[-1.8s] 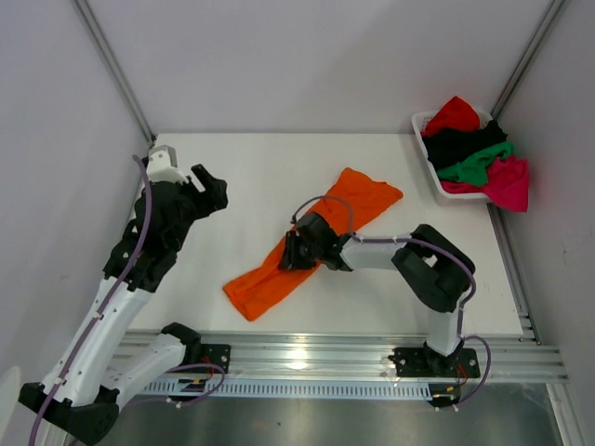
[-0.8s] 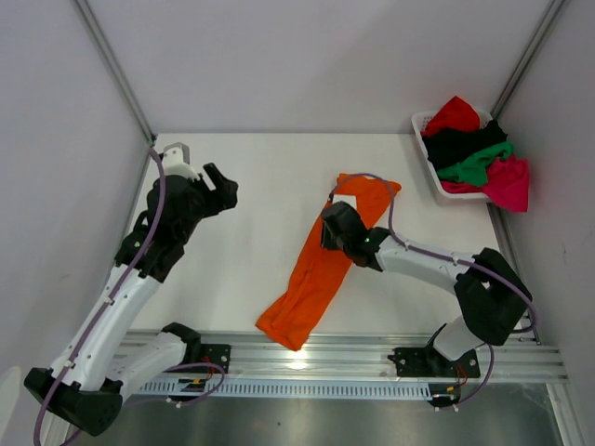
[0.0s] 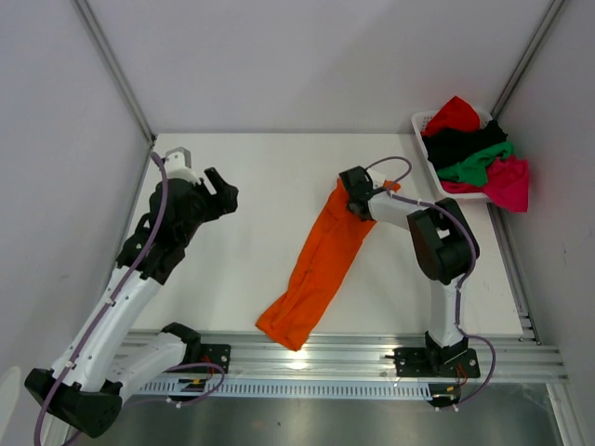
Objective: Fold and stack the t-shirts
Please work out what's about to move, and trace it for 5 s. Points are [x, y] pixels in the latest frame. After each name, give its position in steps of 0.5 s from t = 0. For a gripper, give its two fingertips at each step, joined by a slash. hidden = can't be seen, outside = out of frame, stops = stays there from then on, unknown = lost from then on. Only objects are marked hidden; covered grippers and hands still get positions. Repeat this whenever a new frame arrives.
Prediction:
orange t-shirt: [326, 259] [319, 256] [301, 251] [293, 246] stops
robot's left gripper: [209, 196]/[235, 188] [205, 196]/[231, 187] [206, 198]/[232, 190] [204, 206]/[230, 197] [203, 210]/[229, 202] [211, 217]/[236, 209] [216, 219]/[240, 211] [239, 258]/[260, 250] [255, 264]/[274, 256] stops
robot's right gripper: [358, 205]/[365, 208] [343, 199]/[350, 201] [306, 193]/[313, 194] [292, 183]/[299, 183] [303, 176]/[310, 176] [305, 177]/[312, 178] [302, 175]/[310, 175] [314, 263]/[322, 263] [315, 296]/[325, 296] [322, 316]/[332, 317] [306, 316]/[315, 316]

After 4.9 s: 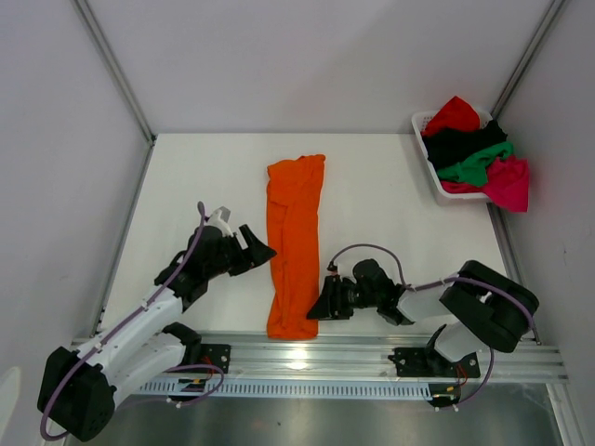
orange t-shirt: [295, 243] [294, 245] [293, 246] [293, 246] [293, 244] [293, 229] [294, 217] [295, 208] [295, 220] [294, 229] [294, 233]
robot's left gripper: [256, 260]/[275, 252] [258, 272]/[276, 264] [263, 313]/[281, 304] [263, 320]/[281, 310] [277, 321]/[277, 321] [277, 301]/[277, 301] [283, 284]/[283, 284] [280, 256]/[280, 256] [278, 276]/[278, 276] [273, 290]/[283, 288] [271, 293]/[288, 290]
robot's right gripper: [307, 315]/[316, 316] [309, 319]/[309, 319] [307, 321]/[307, 321] [305, 321]/[305, 321] [305, 321]/[305, 321] [307, 297]/[307, 297] [312, 272]/[312, 272] [313, 256]/[313, 256] [315, 286]/[315, 286] [307, 313]/[314, 314] [312, 319]/[324, 320]

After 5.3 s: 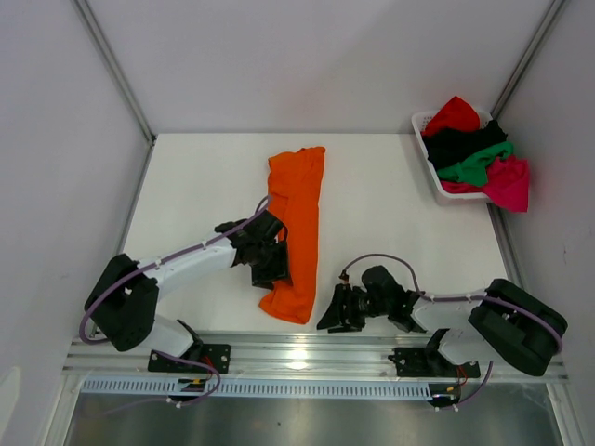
robot's left gripper: [275, 287]/[291, 284] [274, 288]/[291, 285] [273, 286]/[290, 283] [273, 286]/[289, 282] [271, 287]/[287, 284] [263, 288]/[280, 285] [256, 312]/[270, 305] [258, 302]/[269, 295] [268, 307]/[280, 304] [269, 317]/[281, 316] [261, 322]/[275, 320]
robot's right gripper: [317, 326]/[327, 329] [308, 319]/[316, 323] [300, 313]/[306, 318] [298, 313]/[304, 317] [298, 316]/[299, 316] [298, 316]/[298, 316] [299, 315]/[299, 315] [297, 315]/[297, 316] stops

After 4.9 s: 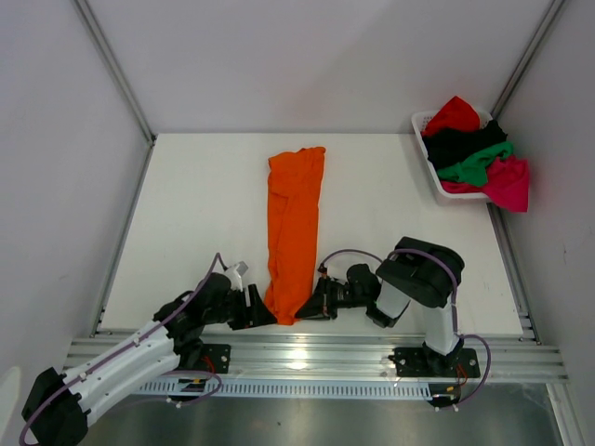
orange t-shirt: [293, 230] [292, 230] [292, 230] [292, 230] [292, 229] [292, 223] [293, 216] [295, 212] stops
robot's left gripper: [261, 322]/[275, 320] [262, 319]/[276, 316] [267, 311]/[282, 309] [271, 311]/[271, 311] [270, 299]/[270, 299] [270, 296]/[270, 296] [278, 282]/[278, 282] [282, 273]/[282, 273] [288, 256]/[288, 256] [289, 257]/[289, 257] [285, 248]/[285, 248]
robot's right gripper: [294, 315]/[295, 315] [293, 315]/[293, 315] [292, 315]/[293, 315] [292, 315]/[292, 315] [293, 311]/[294, 311] [301, 291]/[301, 291] [306, 271]/[307, 271] [311, 261]/[311, 261] [316, 249]/[316, 249] [317, 252]/[317, 252] [313, 241]/[313, 241]

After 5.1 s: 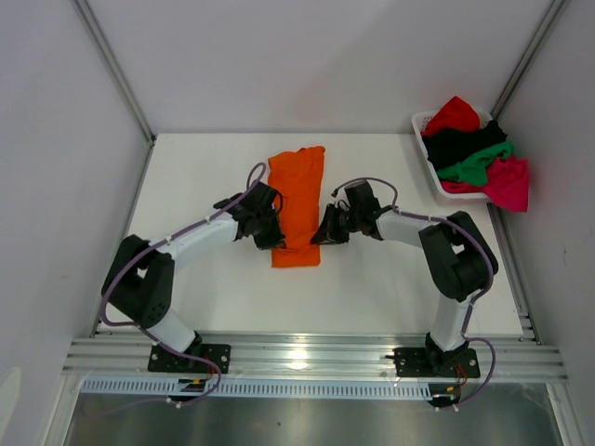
robot's left gripper: [284, 246]/[284, 246] [282, 246]/[282, 246] [282, 247]/[282, 247] [281, 243]/[281, 243] [281, 241]/[281, 241] [281, 240]/[281, 240] [280, 240]/[280, 240] [279, 243]/[281, 242] [280, 247]/[283, 246] [283, 240]/[286, 238] [278, 238]/[296, 228]
robot's right gripper: [313, 242]/[313, 242] [313, 243]/[313, 243] [312, 241]/[312, 241] [311, 236]/[311, 236] [311, 236]/[311, 236] [310, 236]/[311, 236] [312, 230]/[314, 231] [312, 227]/[314, 228] [313, 237]/[315, 237] [311, 243]/[313, 243] [308, 247]/[309, 247]

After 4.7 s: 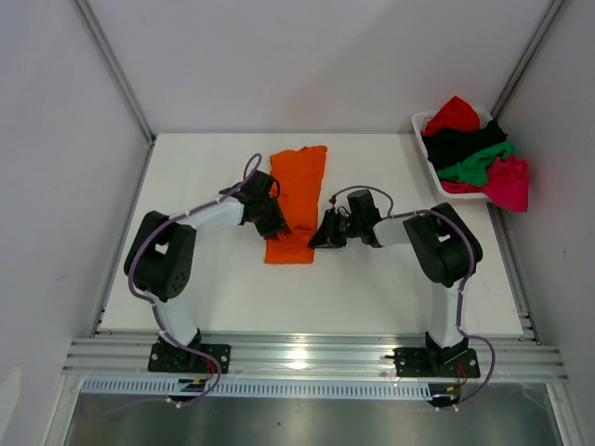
orange t-shirt: [294, 205] [294, 207] [295, 211] [295, 215] [297, 220] [299, 223] [299, 223] [299, 223] [300, 224] [301, 226] [303, 229]
robot's left gripper: [283, 236]/[290, 232] [279, 237]/[297, 227] [280, 235]/[298, 225] [277, 234]/[295, 223] [277, 234]/[295, 224] [277, 236]/[295, 226] [261, 225]/[281, 216] [240, 224]/[262, 214] [227, 221]/[248, 210] [223, 222]/[245, 210] [220, 221]/[242, 210]
robot's right gripper: [309, 245]/[311, 246] [306, 248]/[308, 249] [299, 254]/[300, 254] [301, 262]/[302, 262] [303, 269]/[305, 269] [317, 247]/[328, 245] [306, 275]/[316, 273] [269, 263]/[278, 260] [261, 267]/[269, 265] [283, 283]/[291, 281] [302, 290]/[310, 288]

